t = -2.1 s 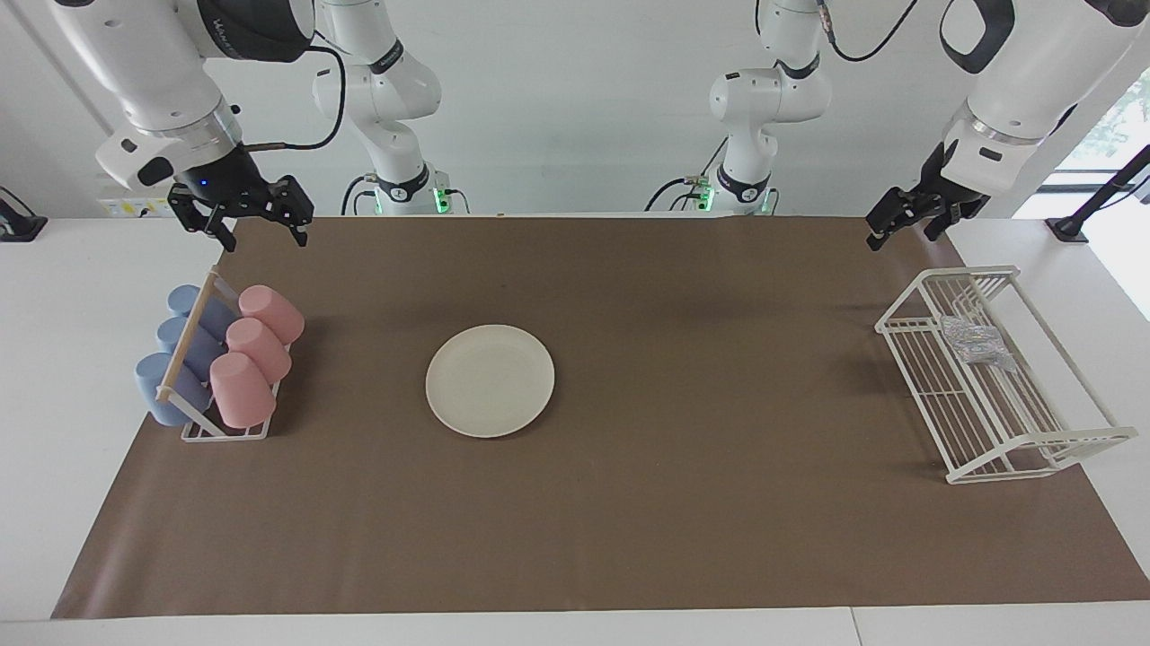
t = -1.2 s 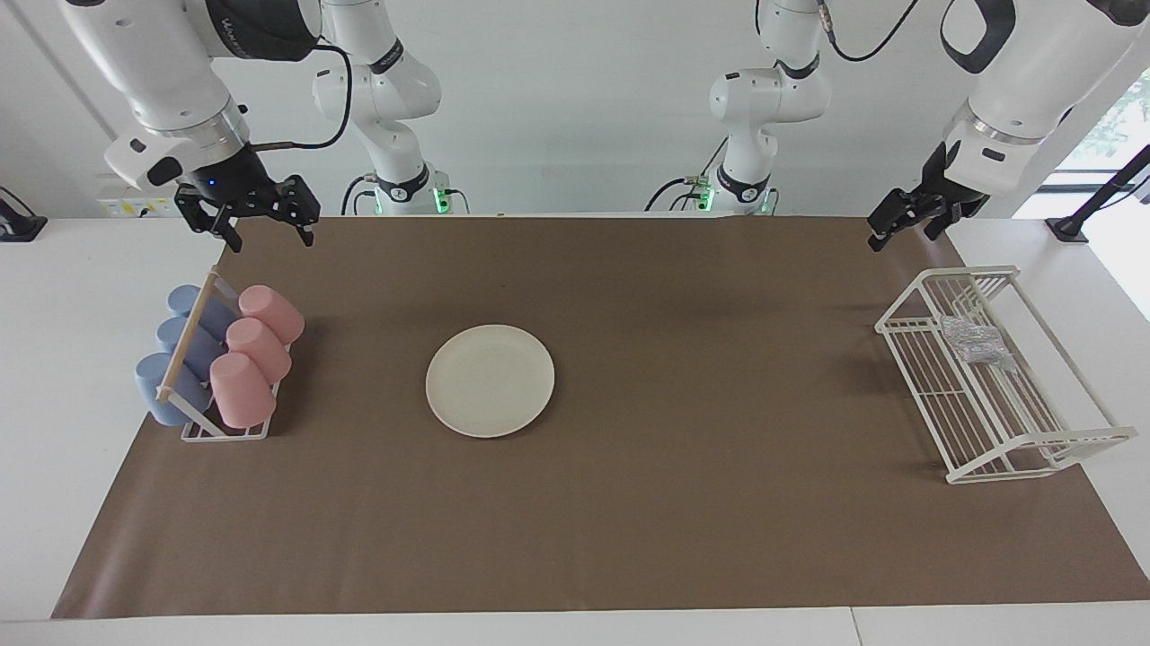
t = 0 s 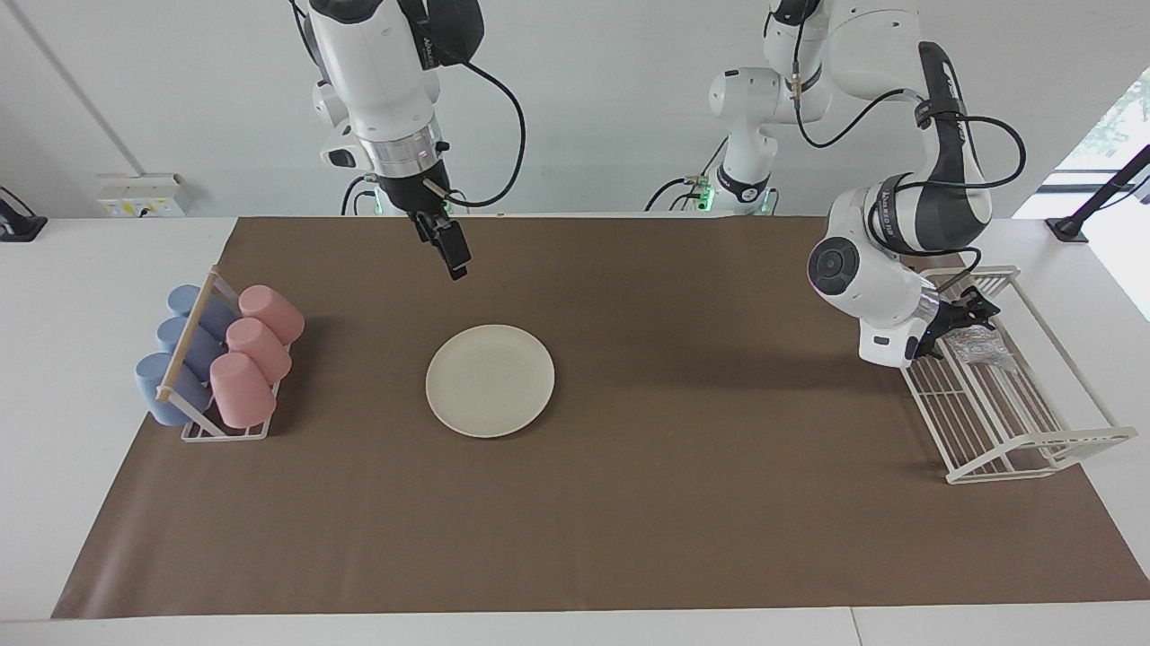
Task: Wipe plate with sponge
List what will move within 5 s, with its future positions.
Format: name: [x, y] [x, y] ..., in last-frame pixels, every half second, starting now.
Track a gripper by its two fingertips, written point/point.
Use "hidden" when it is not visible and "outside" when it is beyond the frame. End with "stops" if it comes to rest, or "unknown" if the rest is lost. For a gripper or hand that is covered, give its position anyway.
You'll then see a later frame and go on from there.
silver mesh sponge: [977, 343] [983, 344] [990, 333] [950, 310] [879, 284] [799, 268] [731, 265] [662, 262] stops
robot's left gripper: [939, 354]/[991, 323] [967, 344]/[973, 339] [979, 334]/[982, 332] [923, 285]/[925, 283] [881, 262]/[882, 261] [803, 258]/[803, 258] [723, 256]/[723, 257] [683, 248]/[683, 249] stops
robot's right gripper: [431, 242]/[460, 277] [520, 246]/[537, 290] [607, 242]/[622, 285] [615, 239]/[632, 281] [615, 238]/[633, 280] [625, 237]/[642, 278] [653, 237]/[667, 278] [664, 243]/[679, 283] [657, 245]/[670, 285] [647, 246]/[658, 276] [653, 260]/[656, 266]

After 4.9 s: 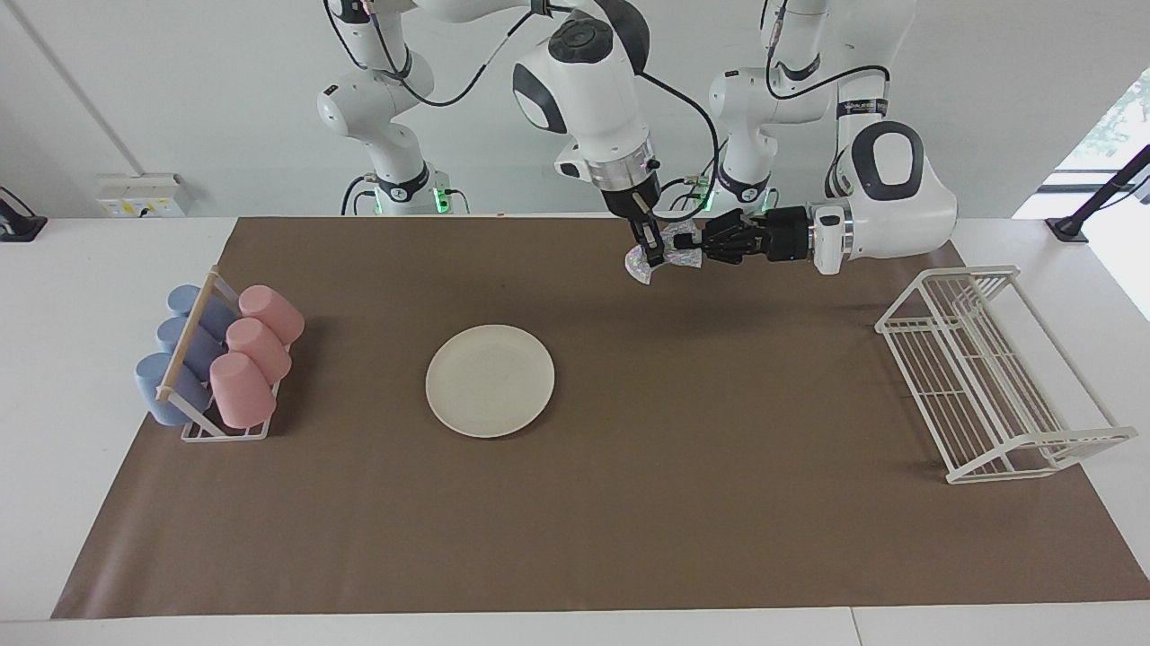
silver mesh sponge: [661, 255] [652, 262] [543, 337] [519, 358] [480, 382] [461, 388] [530, 368] [518, 375] [464, 394] [516, 379] [516, 377]
robot's left gripper: [678, 243]/[679, 244] [679, 238]/[680, 247] [690, 234]/[698, 260] [728, 261]/[750, 281] [758, 276]/[789, 293] stops
robot's right gripper: [653, 260]/[656, 266] [649, 266]/[651, 271] [535, 346]/[537, 350] [511, 368]/[513, 372] [461, 391]/[464, 394] [452, 396]/[455, 398] [522, 380]/[525, 383] [464, 405]/[467, 407] [460, 406]/[463, 409] [507, 390]/[509, 392] [511, 387]/[514, 390]

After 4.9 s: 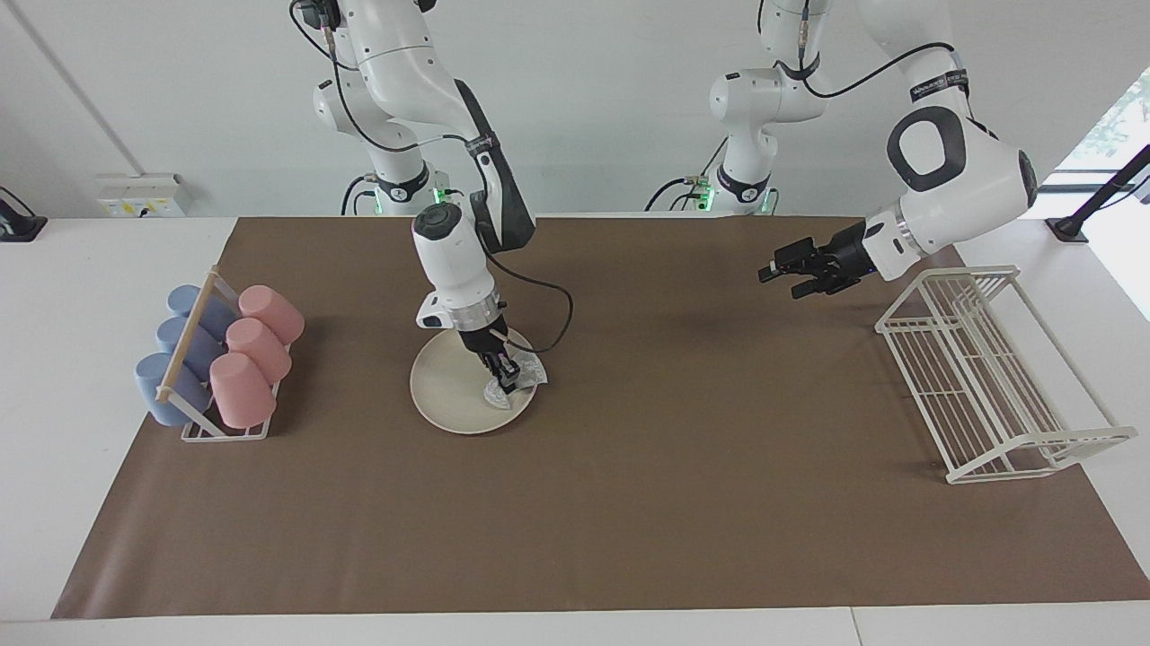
silver mesh sponge: [514, 379] [527, 367] [548, 261] [571, 226] [570, 227] [570, 231] [570, 233] [571, 233] [570, 231] [647, 272] [693, 288]
robot's left gripper: [763, 278]/[793, 294] [764, 280]/[794, 295] [755, 261]/[767, 282] [714, 224]/[718, 252] [621, 206]/[632, 237] [587, 195]/[600, 230] [582, 206]/[585, 216] [583, 209]/[584, 212] [587, 212]/[588, 215] [644, 246]/[645, 248] [705, 271]/[707, 272]
robot's right gripper: [508, 388]/[511, 391] [519, 338]/[522, 342] [547, 248]/[550, 252] [560, 239]/[562, 244] [561, 239]/[563, 243] [561, 240]/[563, 244] [561, 240]/[563, 244] [560, 239]/[563, 246] [499, 227]/[524, 260] [325, 252]/[374, 270] [306, 261]/[365, 267]

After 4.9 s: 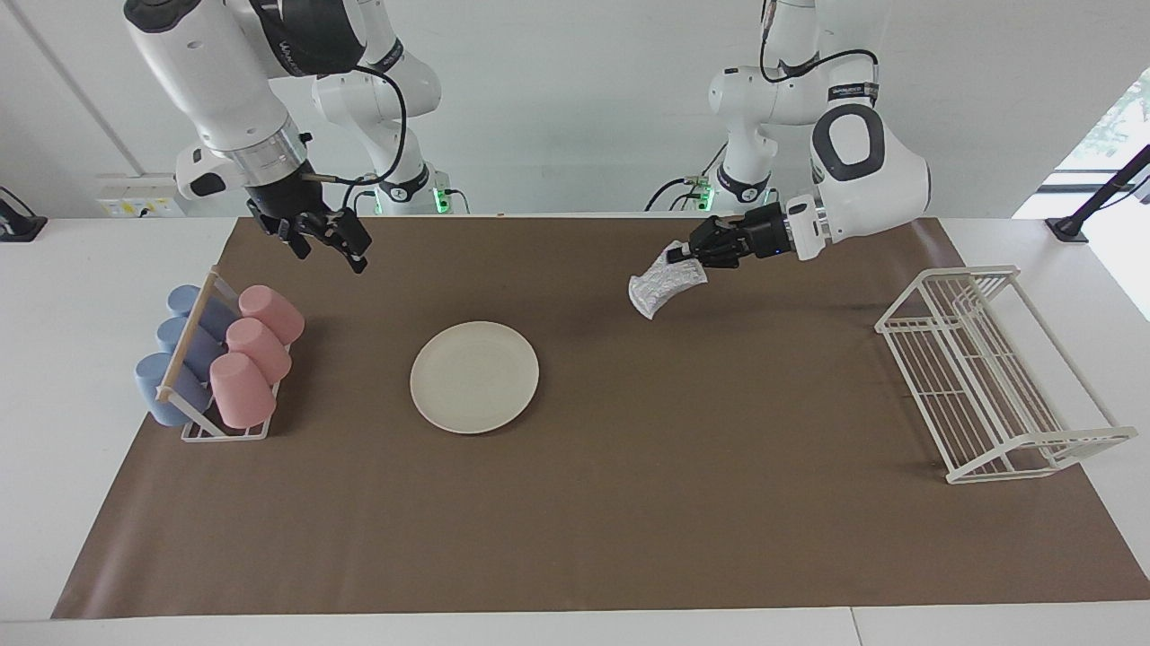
silver mesh sponge: [667, 280] [765, 307] [841, 312] [912, 297] [1015, 303] [1039, 340] [1029, 352] [1000, 352] [989, 352] stops
robot's left gripper: [690, 266]/[692, 268] [754, 284]/[756, 285] [826, 290]/[829, 290] [907, 268]/[912, 267] [986, 267]/[992, 265] [1032, 308]/[1038, 306] [1012, 332]/[1017, 330] [978, 332]/[983, 330] [965, 334]/[969, 331] [962, 340]/[981, 327] [945, 352]/[995, 316]
robot's right gripper: [307, 259]/[364, 268] [275, 269]/[338, 267] [250, 264]/[314, 263] [247, 251]/[312, 250] stops

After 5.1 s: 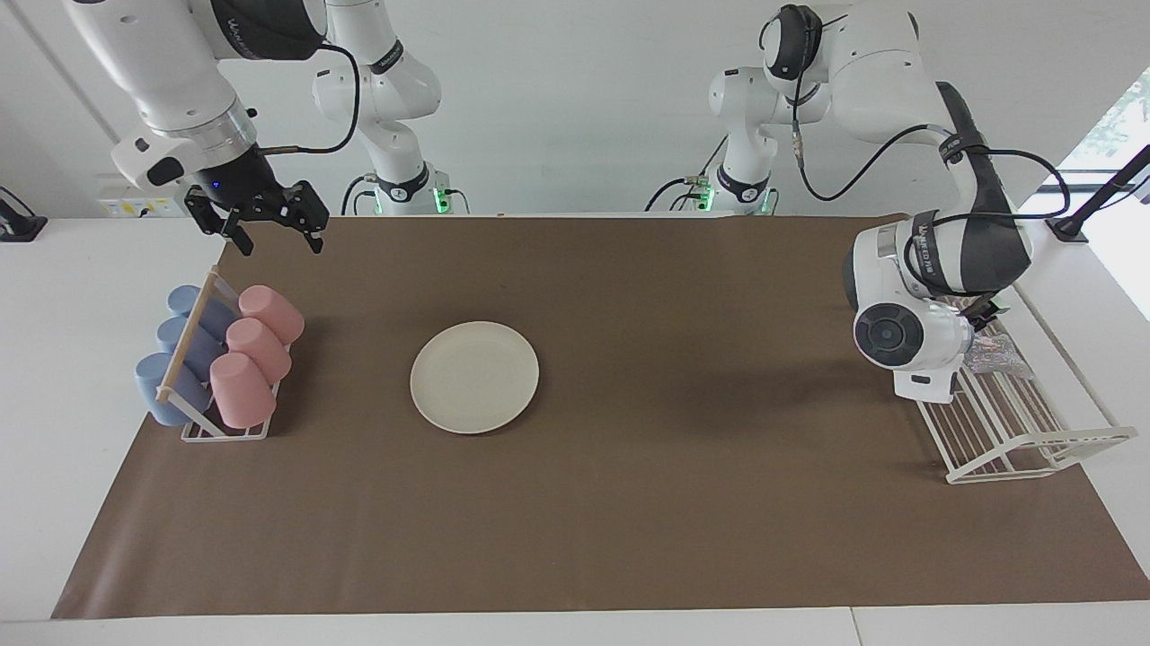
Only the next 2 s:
robot's left gripper: [943, 352]/[994, 316] [940, 326]/[992, 287] [923, 261]/[975, 234] [896, 210]/[948, 199] [886, 230]/[937, 220]

